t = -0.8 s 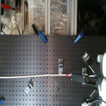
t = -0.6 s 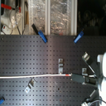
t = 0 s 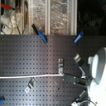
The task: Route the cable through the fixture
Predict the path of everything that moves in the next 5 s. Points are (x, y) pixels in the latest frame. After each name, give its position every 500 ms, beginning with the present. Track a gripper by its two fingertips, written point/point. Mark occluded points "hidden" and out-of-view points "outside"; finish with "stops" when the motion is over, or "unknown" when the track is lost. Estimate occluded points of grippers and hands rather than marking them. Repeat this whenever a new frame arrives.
white cable with red marker: (46, 75) (45, 76) (44, 76) (43, 76) (43, 76) (43, 76) (45, 76) (46, 76) (45, 76) (45, 76) (44, 76)
robot's right gripper: (85, 76)/(85, 75) (80, 79)/(80, 78) (79, 81)/(79, 80) (77, 83)/(77, 82) (78, 82)/(78, 81) (79, 82)/(79, 81) (82, 82)/(82, 81) (88, 79)/(88, 78) (87, 78)/(87, 77) (81, 78)/(81, 77) (77, 77)/(77, 76)

